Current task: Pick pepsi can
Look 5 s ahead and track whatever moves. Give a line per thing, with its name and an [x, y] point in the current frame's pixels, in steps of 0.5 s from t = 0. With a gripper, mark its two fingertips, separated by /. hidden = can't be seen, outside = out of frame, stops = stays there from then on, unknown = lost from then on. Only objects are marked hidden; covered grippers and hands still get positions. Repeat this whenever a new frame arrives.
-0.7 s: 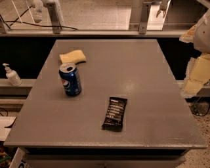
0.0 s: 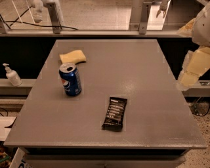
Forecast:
blue Pepsi can: [71, 80] [71, 80] [71, 80] [71, 80] [71, 80] [71, 80] [71, 80] [71, 80] [71, 80] [70, 80] [71, 74]
robot gripper with yellow fingers: [180, 88]/[178, 33] [157, 91]/[155, 39] [134, 94]/[133, 45] [112, 99]/[111, 54] [94, 103]/[94, 58] [80, 102]/[80, 58] [75, 98]/[76, 60] [73, 93]/[75, 65] [72, 89]/[74, 69] [72, 86]/[73, 70] [74, 79]/[75, 65]

